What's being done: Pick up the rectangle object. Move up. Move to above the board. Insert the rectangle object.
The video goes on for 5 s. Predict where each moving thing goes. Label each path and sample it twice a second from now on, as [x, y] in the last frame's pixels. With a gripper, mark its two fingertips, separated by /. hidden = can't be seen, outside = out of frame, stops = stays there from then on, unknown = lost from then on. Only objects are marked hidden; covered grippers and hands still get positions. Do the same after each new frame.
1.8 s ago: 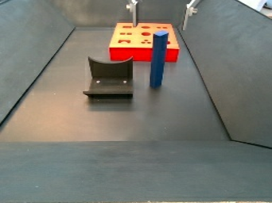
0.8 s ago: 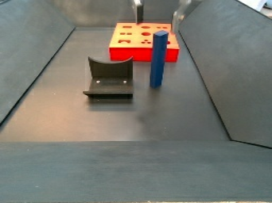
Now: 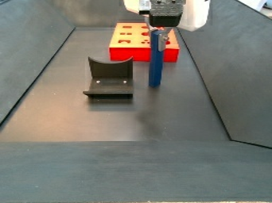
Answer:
blue rectangular peg: [157, 58] [156, 57] [158, 58] [160, 53] [161, 37] [161, 25] [160, 14] [158, 7] [156, 2] hidden hidden
gripper: [150, 45]/[165, 52] [151, 44]/[162, 49] [154, 45]/[165, 50] [154, 41]/[165, 46] [155, 23]/[168, 27] outside/[170, 1] outside outside outside outside outside

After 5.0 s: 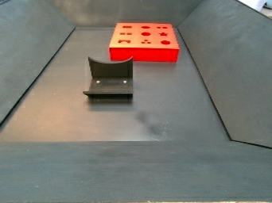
blue rectangular peg: hidden hidden hidden hidden [154, 4] [154, 5] [147, 7] [139, 6] [135, 7] [130, 9] [126, 10]

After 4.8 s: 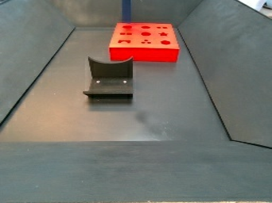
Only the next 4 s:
blue rectangular peg: [126, 9] [126, 10] [126, 11] [126, 12] [127, 12] [128, 13] [128, 15] [127, 18] [126, 19]
gripper: outside outside outside outside outside outside/[127, 1] outside/[127, 2] [126, 9]/[125, 12] [126, 9]/[125, 12]

